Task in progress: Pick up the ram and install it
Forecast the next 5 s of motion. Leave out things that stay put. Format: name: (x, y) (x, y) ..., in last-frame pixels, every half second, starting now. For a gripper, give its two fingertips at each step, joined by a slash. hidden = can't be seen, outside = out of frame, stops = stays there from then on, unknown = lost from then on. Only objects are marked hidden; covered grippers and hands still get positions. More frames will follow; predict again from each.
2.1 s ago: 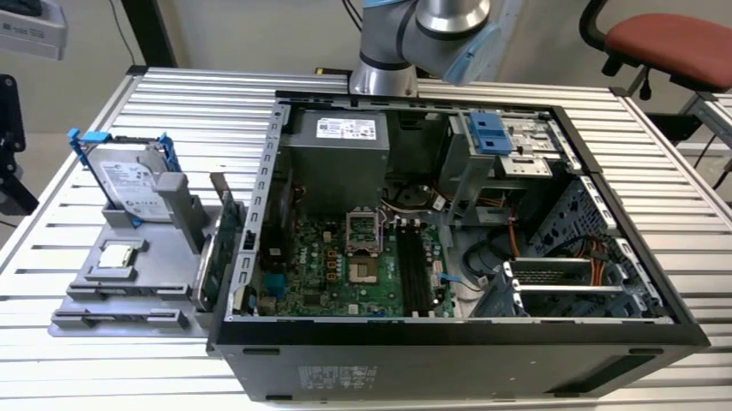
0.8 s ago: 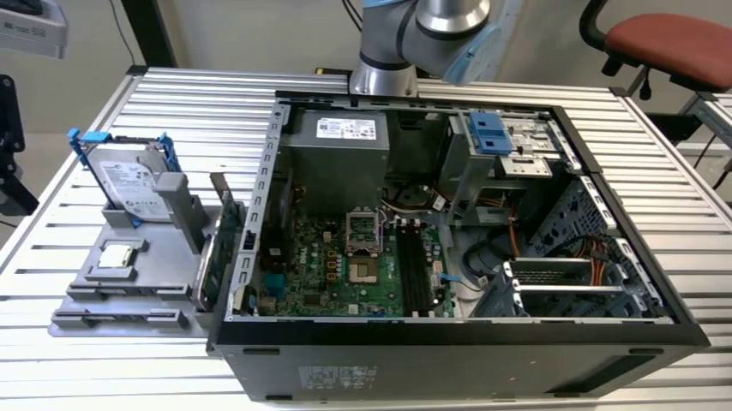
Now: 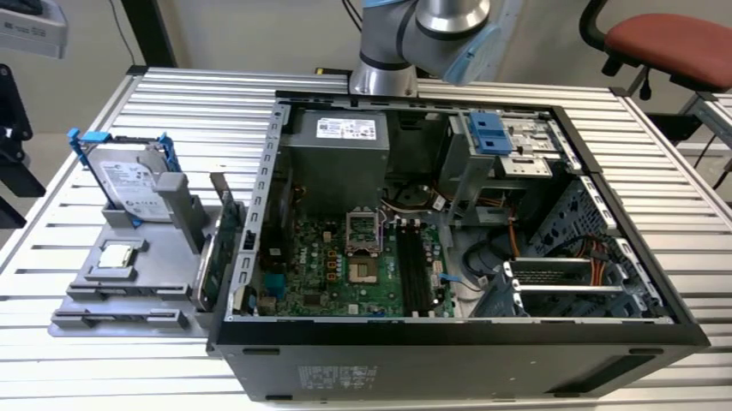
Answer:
gripper: (39, 165)/outside (39, 165)/outside (43, 168)/outside (49, 175)/outside (55, 176)/(8, 255) (62, 177)/(18, 253) (67, 181)/(24, 256) (71, 187)/(30, 262) (76, 193)/(36, 268) (81, 199)/(42, 273) (85, 205)/(47, 278)

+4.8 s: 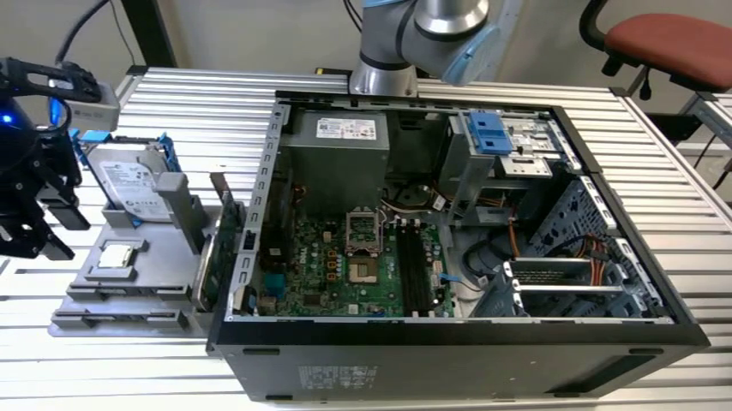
gripper: (84, 202)/(45, 276) (88, 208)/(50, 281) (91, 215)/(54, 288) (94, 223)/(58, 296) (96, 231)/(61, 304) (99, 238)/(65, 311) (102, 243)/(69, 316) (106, 248)/(74, 320) (108, 253)/(77, 324) (110, 258)/(80, 330) (112, 265)/(82, 336)

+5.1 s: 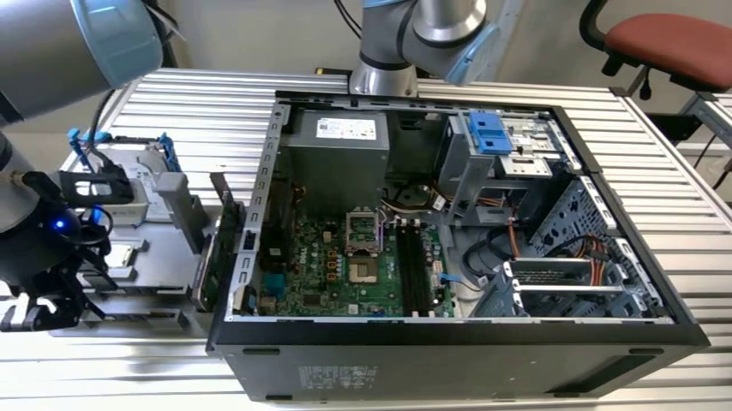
gripper: (112, 266)/(82, 338) (115, 271)/(86, 342) (118, 275)/(90, 345) (117, 278)/(89, 347) (118, 280)/(91, 349) (119, 280)/(92, 349) (116, 293)/(99, 338) (111, 317)/(111, 317) stops

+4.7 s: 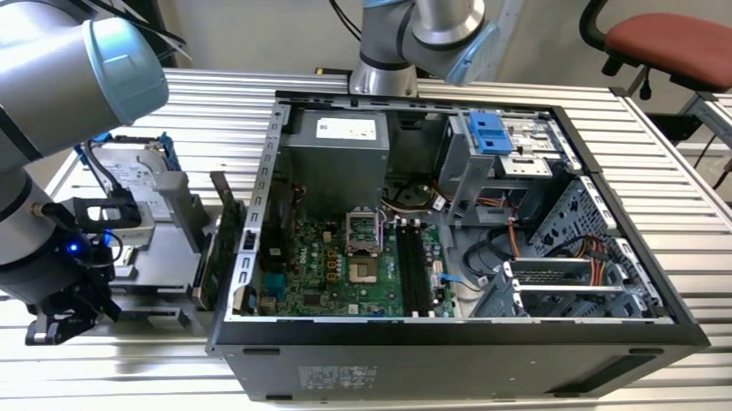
RAM stick: (119, 316) (119, 316) (117, 314) (112, 309) (107, 306) (102, 301) (99, 297) (93, 289) (87, 280) stops
gripper: (111, 317)/(111, 317) (111, 317)/(111, 317) (110, 316)/(110, 316) (106, 312)/(106, 312) (101, 309)/(101, 309) (97, 305)/(97, 305) (93, 301)/(93, 301) (84, 292)/(84, 292) (73, 282)/(73, 282) (66, 276)/(66, 276) (66, 276)/(66, 276)

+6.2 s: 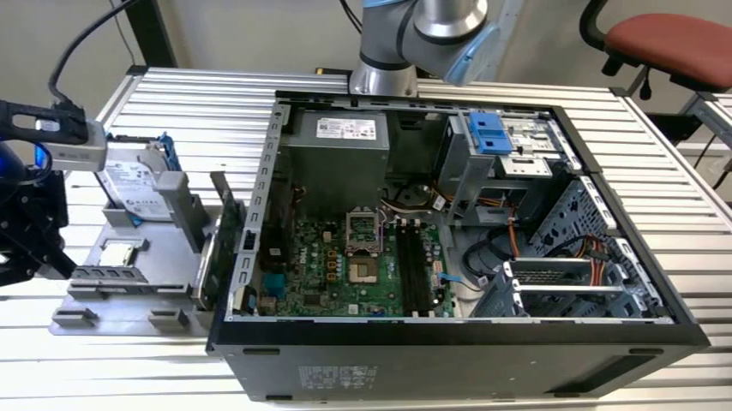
RAM stick: (80, 273) (78, 271) (73, 266) (68, 261) (64, 257) (62, 253) (60, 249) stops
gripper: (64, 274)/(64, 274) (63, 273)/(63, 273) (57, 268)/(57, 268) (52, 263)/(52, 263) (47, 258)/(47, 258) (43, 255)/(43, 255) (39, 251)/(39, 251) stops

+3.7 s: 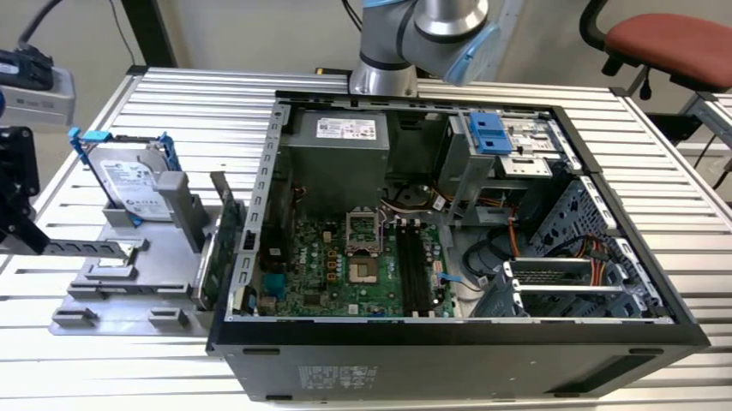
RAM stick: (57, 248) (57, 248) (57, 247) (56, 244) (55, 242) (54, 240) (53, 237) (51, 229) (49, 223) (46, 217) (45, 213)
gripper: (37, 249)/(37, 249) (36, 249)/(36, 249) (36, 249)/(36, 249) (34, 247)/(34, 247) (32, 244)/(32, 244) (31, 242)/(31, 242) (30, 239)/(30, 239) (29, 232)/(29, 232) (25, 226)/(25, 226) (21, 221)/(21, 221) (18, 216)/(18, 216)

